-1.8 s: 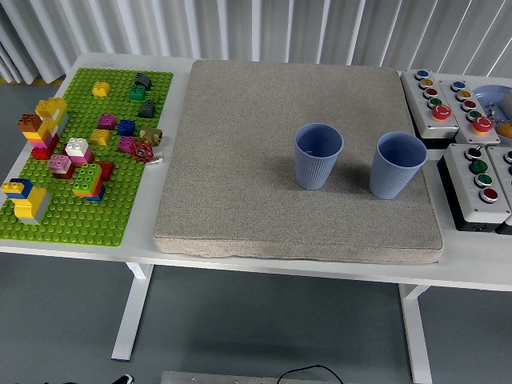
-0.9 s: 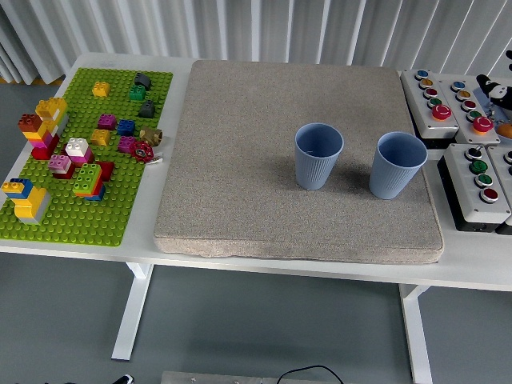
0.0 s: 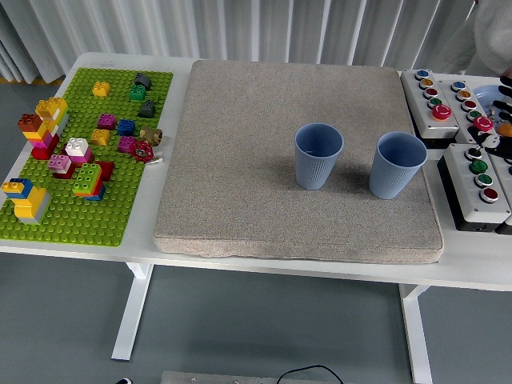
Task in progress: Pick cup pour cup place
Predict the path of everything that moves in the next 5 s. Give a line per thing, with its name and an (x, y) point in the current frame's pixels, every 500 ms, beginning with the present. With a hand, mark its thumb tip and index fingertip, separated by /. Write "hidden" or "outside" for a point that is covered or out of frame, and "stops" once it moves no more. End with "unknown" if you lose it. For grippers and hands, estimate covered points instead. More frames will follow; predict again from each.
right robot hand: (470, 128)/(501, 78) (455, 152)/(481, 104) (439, 174)/(462, 128) (423, 190)/(446, 146) (412, 194)/(432, 152) (402, 196)/(422, 156) (394, 194)/(416, 157) (388, 191)/(412, 156) (378, 188)/(404, 154) (376, 183)/(400, 151) (376, 180)/(400, 149)

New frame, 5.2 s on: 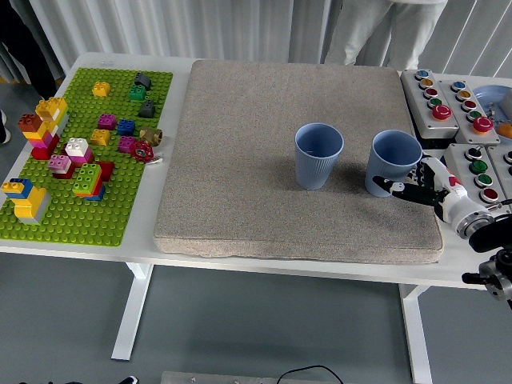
blue ribbed cup: (392, 162) (389, 161) (389, 160) (390, 160) (389, 158) (388, 153) (388, 142) (384, 122) (374, 118) (358, 108) (358, 103)
right robot hand: (374, 178)/(399, 148) (369, 174)/(393, 145) (367, 171)/(390, 143) (369, 170)/(389, 142) (368, 169)/(388, 140) (367, 167)/(386, 134) (367, 158)/(387, 123) (364, 141)/(383, 103) (354, 135)/(374, 98) (339, 127)/(358, 88) (339, 123)/(357, 82)

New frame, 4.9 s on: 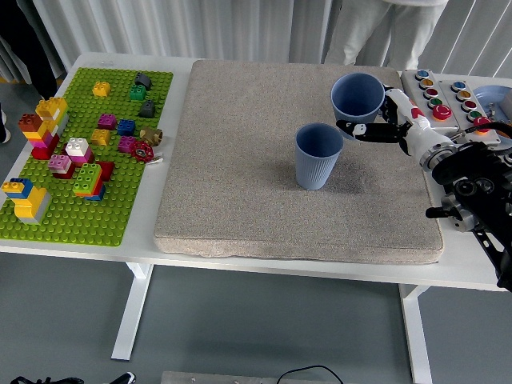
blue ribbed cup: (357, 104) (363, 101) (357, 103) (353, 103) (354, 102) (355, 100) (352, 101) (350, 101) (350, 99) (353, 93) (356, 89)
right robot hand: (338, 123)/(356, 83) (345, 122)/(362, 79) (339, 125)/(355, 81) (337, 127)/(351, 80) (338, 125)/(352, 78) (341, 125)/(352, 75) (337, 127)/(346, 75) (337, 128)/(343, 74) (338, 126)/(341, 72) (344, 121)/(344, 64) (350, 117)/(349, 58)

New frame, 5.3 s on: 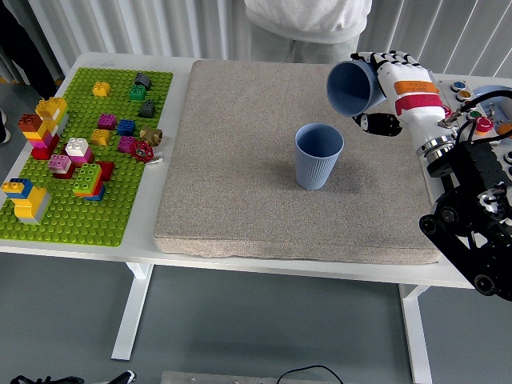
blue ribbed cup: (358, 87) (364, 91) (368, 96) (369, 96) (364, 98) (363, 98) (364, 96) (368, 88) (363, 97) (376, 102) (380, 111)
right robot hand: (354, 115)/(351, 56) (359, 119)/(356, 59) (364, 124)/(360, 64) (367, 123)/(361, 64) (360, 125)/(354, 65) (358, 126)/(353, 66) (359, 123)/(356, 64) (358, 116)/(364, 57) (346, 121)/(361, 71) (354, 120)/(376, 81) (359, 120)/(384, 92)

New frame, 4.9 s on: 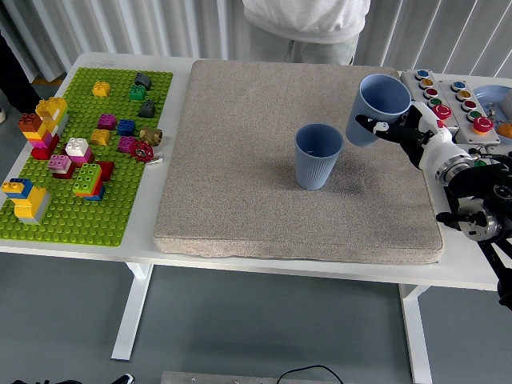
blue ribbed cup: (378, 110) (384, 118) (401, 134) (397, 150) (392, 156) (394, 156) (391, 159) stops
right robot hand: (358, 118)/(382, 90) (365, 126)/(391, 99) (378, 142)/(404, 114) (375, 160)/(398, 131) (370, 165)/(393, 138) (372, 166)/(395, 138) (371, 169)/(393, 141) (369, 172)/(392, 143) (368, 173)/(391, 144) (369, 169)/(393, 141) (371, 172)/(396, 141)

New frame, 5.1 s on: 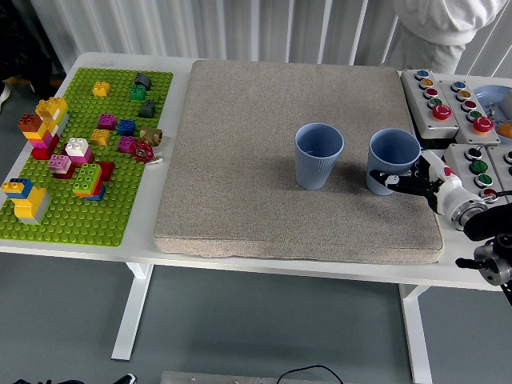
right robot hand: (371, 173)/(396, 142) (378, 174)/(405, 144) (393, 173)/(418, 139) (403, 179)/(426, 142) (423, 164)/(445, 127) (459, 82)/(486, 49) (494, 24)/(510, 6) (499, 22)/(510, 10) (502, 39)/(510, 25) (506, 59)/(510, 43) outside

